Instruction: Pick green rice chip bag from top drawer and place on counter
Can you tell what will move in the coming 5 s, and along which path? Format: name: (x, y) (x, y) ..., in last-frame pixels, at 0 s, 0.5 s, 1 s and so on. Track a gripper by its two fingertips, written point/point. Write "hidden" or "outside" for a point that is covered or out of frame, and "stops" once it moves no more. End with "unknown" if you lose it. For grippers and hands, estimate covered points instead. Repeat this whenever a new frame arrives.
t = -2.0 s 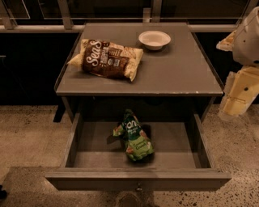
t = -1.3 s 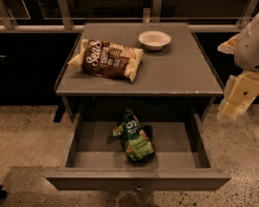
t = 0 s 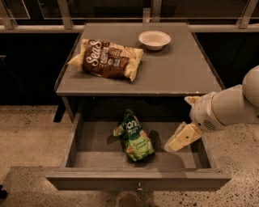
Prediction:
green rice chip bag: (134, 137) (134, 137) (134, 137) (134, 137) (134, 137) (132, 137) (126, 137) (125, 137) (124, 137) (127, 134) (139, 126)
robot gripper: (168, 149)/(185, 99) (161, 155)/(183, 111) (151, 157)/(175, 118) (137, 155)/(163, 121) (124, 155)/(150, 124) (117, 157)/(140, 128) (115, 157)/(134, 133) (115, 154)/(130, 137) (117, 151)/(127, 140) (120, 147)/(130, 136) (133, 138)/(144, 125)

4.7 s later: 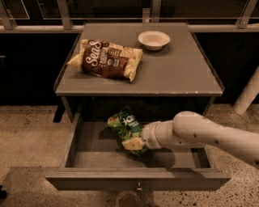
green rice chip bag: (129, 131) (144, 123) (156, 118) (162, 111) (159, 97) (157, 87) (156, 85) (156, 85) (164, 77) (175, 66) (185, 57)
robot gripper: (123, 144)/(133, 133) (138, 135)/(149, 121) (151, 130)/(162, 112) (157, 123)/(169, 103) (154, 108)/(166, 89) (152, 98)/(163, 79) (151, 96)/(162, 77) (151, 95)/(162, 76) (158, 87)/(170, 69) (169, 75)/(180, 58) (178, 66)/(190, 50)

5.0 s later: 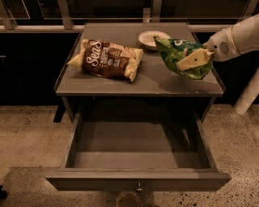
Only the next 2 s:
green rice chip bag: (185, 57) (179, 66) (178, 68) (179, 66) (185, 60)
robot gripper: (178, 66)/(190, 50) (173, 73)/(185, 59) (172, 76)/(183, 63) (171, 77)/(185, 60) (171, 80)/(190, 52)

